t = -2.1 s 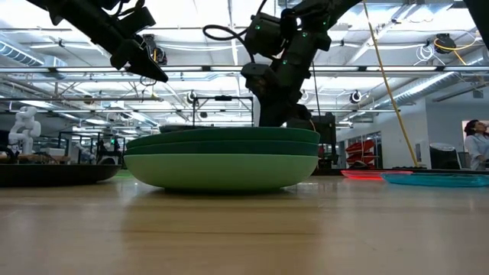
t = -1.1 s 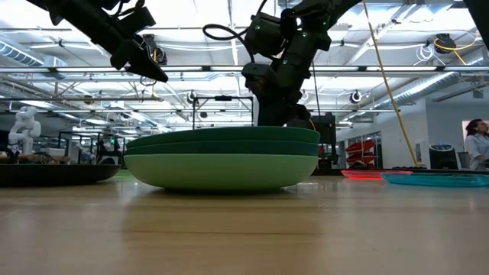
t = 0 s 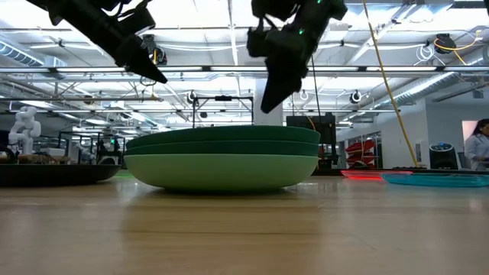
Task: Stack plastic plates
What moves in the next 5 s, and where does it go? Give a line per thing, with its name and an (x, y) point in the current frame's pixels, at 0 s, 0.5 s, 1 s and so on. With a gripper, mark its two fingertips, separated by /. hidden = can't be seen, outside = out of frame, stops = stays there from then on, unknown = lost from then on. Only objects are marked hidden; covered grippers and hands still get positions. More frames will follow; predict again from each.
robot's left gripper: (166, 80)/(166, 81) (167, 84)/(169, 82) (185, 105)/(186, 104) (172, 138)/(170, 140) (170, 151)/(166, 154) (170, 157)/(165, 160) (172, 169)/(164, 174) (172, 175)/(163, 180) (171, 176)/(166, 179) (166, 178)/(165, 178) (166, 162)/(165, 162)
robot's right gripper: (264, 109)/(265, 111) (286, 91)/(285, 94) (303, 74)/(301, 76) (308, 57)/(305, 59) (310, 60)/(307, 62) (310, 62)/(307, 64) (310, 67)/(307, 69) stops

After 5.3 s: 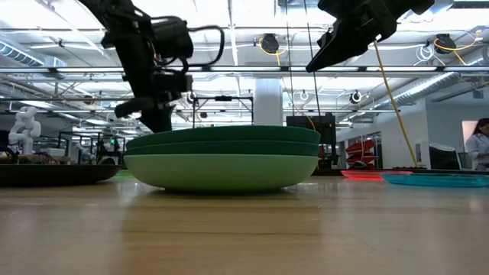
tan plate: hidden (202, 108) (213, 85) (212, 95) (216, 108) (216, 114) (216, 118) hidden hidden hidden hidden
robot's left gripper: (171, 143)/(170, 143) (189, 105)/(188, 105) (199, 74)/(198, 74) (198, 82)/(197, 82) (203, 100)/(202, 99) (203, 103)/(201, 102) (202, 107)/(200, 105) (204, 110)/(198, 105) (172, 113)/(165, 110) (149, 109)/(142, 106) (167, 102)/(161, 100)

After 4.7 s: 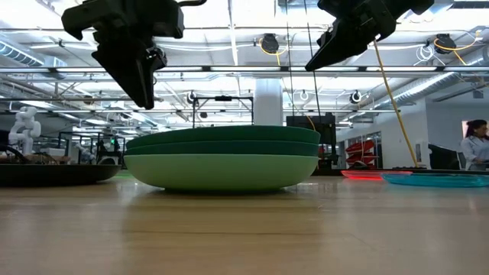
robot's left gripper: (151, 108)/(144, 106) (175, 98)/(169, 96) (169, 89)/(161, 89) (154, 83)/(147, 83) (137, 99)/(129, 100) (132, 102)/(124, 103) stops
robot's right gripper: (309, 67)/(306, 68) (309, 66)/(306, 68) (293, 71)/(294, 74) (255, 86)/(256, 88) (221, 100)/(223, 102) (214, 135)/(216, 136) (214, 145)/(215, 145) (212, 150)/(214, 150) (213, 155)/(215, 154) stops

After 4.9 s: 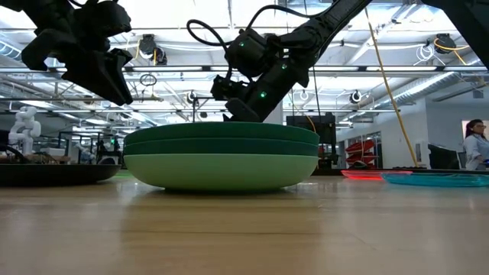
robot's left gripper: (131, 102)/(124, 103) (134, 101)/(127, 101) (138, 97)/(131, 97) (138, 97)/(131, 97) (138, 96)/(132, 97) (167, 80)/(158, 76) (181, 91)/(171, 86) (182, 99)/(174, 94) (181, 109)/(175, 106) (179, 105)/(178, 105) (158, 105)/(158, 105)
robot's right gripper: (213, 156)/(214, 155) (210, 145)/(210, 146) (212, 147)/(213, 146) (216, 164)/(216, 163) (215, 164)/(215, 163) (215, 164)/(215, 164) (214, 164)/(215, 163) (213, 163)/(213, 162) (211, 162)/(212, 161) (211, 158)/(212, 159) (233, 145)/(232, 147)

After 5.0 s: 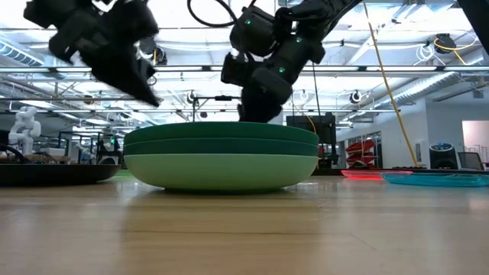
robot's left gripper: (158, 105)/(158, 105) (151, 121)/(150, 121) (160, 109)/(158, 109) (157, 110)/(154, 109) (162, 109)/(159, 108) (159, 113)/(147, 111) (163, 129)/(149, 126) (157, 132)/(150, 130) (163, 122)/(163, 122) (184, 74)/(184, 74) (194, 83)/(189, 79)
robot's right gripper: (233, 145)/(232, 147) (227, 157)/(227, 157) (218, 166)/(218, 166) (218, 167)/(218, 167) (217, 166)/(217, 166) (215, 161)/(215, 161) (218, 147)/(218, 147) (238, 117)/(238, 117) (283, 90)/(283, 90) (318, 70)/(318, 70) (328, 56)/(328, 56)

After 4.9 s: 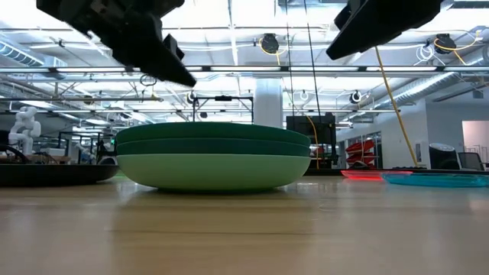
robot's left gripper: (194, 81)/(191, 79) (210, 122)/(205, 118) (219, 122)/(216, 117) (215, 132)/(212, 128) (212, 132)/(209, 127) (206, 138)/(202, 133) (207, 134)/(207, 134) (200, 85)/(200, 85) (195, 96)/(195, 96) (194, 105)/(194, 105) (189, 104)/(189, 104)
robot's right gripper: (331, 55)/(331, 55) (310, 73)/(310, 73) (294, 88)/(294, 88) (289, 86)/(289, 86) (291, 88)/(291, 88) (290, 86)/(290, 86) (289, 87)/(289, 87) (294, 101)/(294, 101) (267, 113)/(267, 113) (236, 137)/(238, 137) (239, 162)/(242, 161)

